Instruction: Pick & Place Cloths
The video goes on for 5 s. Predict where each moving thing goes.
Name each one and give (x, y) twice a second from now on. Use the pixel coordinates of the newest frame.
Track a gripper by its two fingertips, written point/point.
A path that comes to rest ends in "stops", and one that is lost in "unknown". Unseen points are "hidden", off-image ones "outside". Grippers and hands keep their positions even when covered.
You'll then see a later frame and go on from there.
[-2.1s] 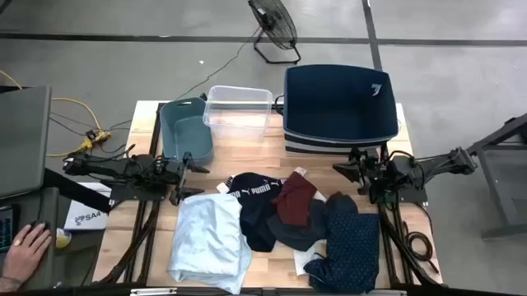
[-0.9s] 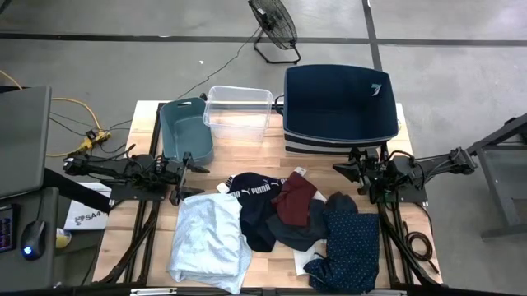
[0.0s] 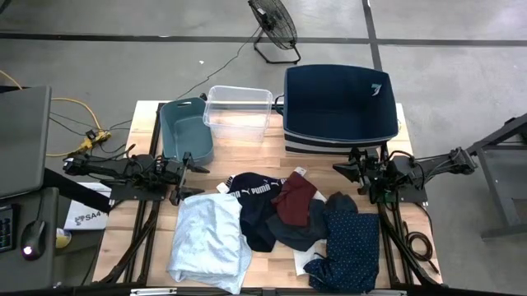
robot's right gripper: (333, 166)/(333, 166) (333, 166)/(333, 166) (333, 166)/(333, 166) (341, 173)/(341, 173) (339, 199)/(339, 199) (352, 219)/(350, 213) (370, 240)/(369, 221) (365, 262)/(371, 240) (350, 258)/(366, 245) (350, 255)/(365, 245) (360, 252)/(364, 250)

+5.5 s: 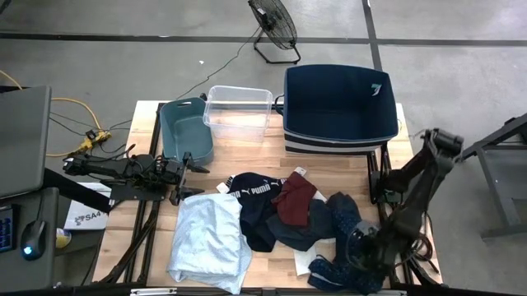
navy polka-dot garment: (348, 256) (343, 208) (339, 160) (368, 112) (367, 94) (342, 106) (330, 116) (326, 119) (322, 123) stops
robot's right gripper: (369, 257)/(370, 256) (352, 227)/(352, 226) (349, 164)/(349, 163) (382, 102)/(383, 100) (371, 95)/(372, 94) (338, 102)/(339, 101) (327, 115)/(329, 114) (324, 121)/(327, 121) (320, 117)/(334, 117) (324, 117)/(337, 117) (332, 139)/(345, 136)

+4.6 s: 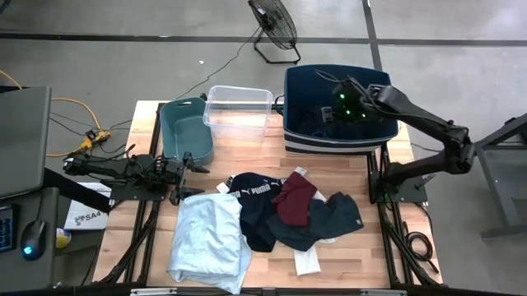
dark gray underwear: (315, 222) (315, 222) (315, 222) (315, 222) (315, 222) (314, 222) (313, 221) (313, 208) (312, 183) (307, 157) (297, 135)
robot's left gripper: (209, 175)/(204, 193) (209, 175)/(204, 193) (209, 175)/(204, 193) (209, 175)/(204, 193) (209, 175)/(204, 193) (209, 175)/(204, 193) (209, 175)/(204, 193) (210, 175)/(205, 186) (206, 168)/(199, 180) (209, 155)/(203, 173) (240, 150)/(238, 174)
robot's right gripper: (325, 119)/(339, 119) (334, 147)/(348, 143) (351, 185)/(360, 173) (343, 214)/(353, 207) (333, 217)/(346, 214) (336, 217)/(346, 217) (336, 217)/(336, 217) (338, 200)/(338, 200) (327, 180)/(327, 180) (312, 157)/(312, 157) (305, 135)/(305, 135)

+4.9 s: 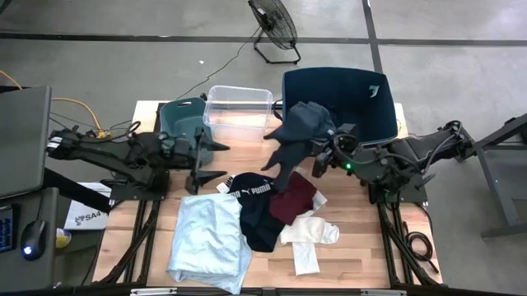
dark gray underwear: (298, 137) (291, 127) (290, 126) (288, 126) (286, 125) (273, 105) (260, 85) (251, 81) (246, 102) (245, 112) (245, 115)
robot's left gripper: (233, 150)/(230, 173) (265, 141)/(269, 166) (283, 129)/(292, 152) (284, 132)/(287, 138) (278, 125)/(278, 126) (251, 92)/(252, 93) (239, 68)/(239, 68) (244, 82)/(244, 83) (238, 97)/(238, 98) (240, 106)/(241, 107) (237, 97)/(245, 109)
robot's right gripper: (306, 138)/(306, 138) (298, 125)/(298, 125) (289, 133)/(289, 133) (289, 135)/(289, 135) (291, 142)/(293, 135) (312, 135)/(316, 123) (314, 122)/(321, 112) (313, 117)/(322, 108) (313, 119)/(322, 110) stops

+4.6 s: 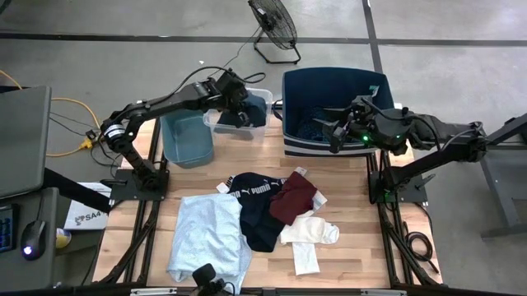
maroon underwear: (292, 198) (292, 198) (292, 198) (292, 198) (292, 198) (290, 199) (289, 200) (286, 195) (295, 185) (299, 151) (298, 141)
robot's left gripper: (241, 103)/(243, 106) (236, 95)/(244, 107) (242, 103)/(247, 114) (250, 124)/(253, 133) (250, 128)/(254, 137) (247, 131)/(250, 140) (247, 131)/(250, 140) (248, 135)/(251, 144) (261, 136)/(261, 146) (275, 130)/(273, 145) (287, 126)/(288, 152)
robot's right gripper: (313, 120)/(322, 112) (313, 124)/(321, 115) (311, 153)/(319, 142) (309, 190)/(315, 176) (305, 198)/(308, 184) (293, 202)/(296, 190) (293, 202)/(294, 201) (288, 190)/(288, 189) (308, 177)/(308, 176) (312, 140)/(312, 140) (306, 130)/(306, 130)

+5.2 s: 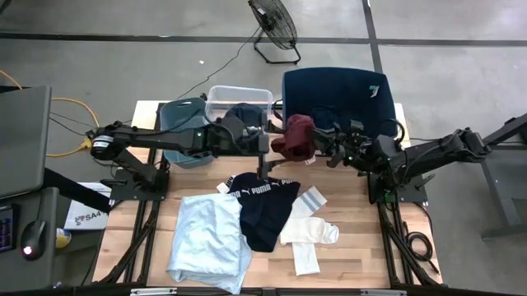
maroon underwear: (297, 140) (301, 141) (304, 141) (305, 143) (289, 132) (259, 109) (245, 96) (245, 98) (245, 104) (245, 109) (245, 111)
robot's left gripper: (292, 134)/(292, 159) (306, 137)/(307, 162) (308, 140)/(309, 149) (309, 147)/(309, 147) (294, 137)/(294, 137) (253, 107)/(253, 107) (240, 93)/(240, 93) (244, 104)/(244, 104) (247, 111)/(246, 112) (240, 95)/(240, 105) (236, 108)/(238, 116)
robot's right gripper: (307, 128)/(307, 128) (307, 128)/(307, 128) (307, 128)/(307, 128) (307, 131)/(307, 130) (321, 140)/(317, 130) (320, 143)/(317, 132) (319, 143)/(316, 133) (318, 142)/(316, 132) (317, 142)/(315, 132) (316, 143)/(314, 133) (309, 154)/(308, 143)

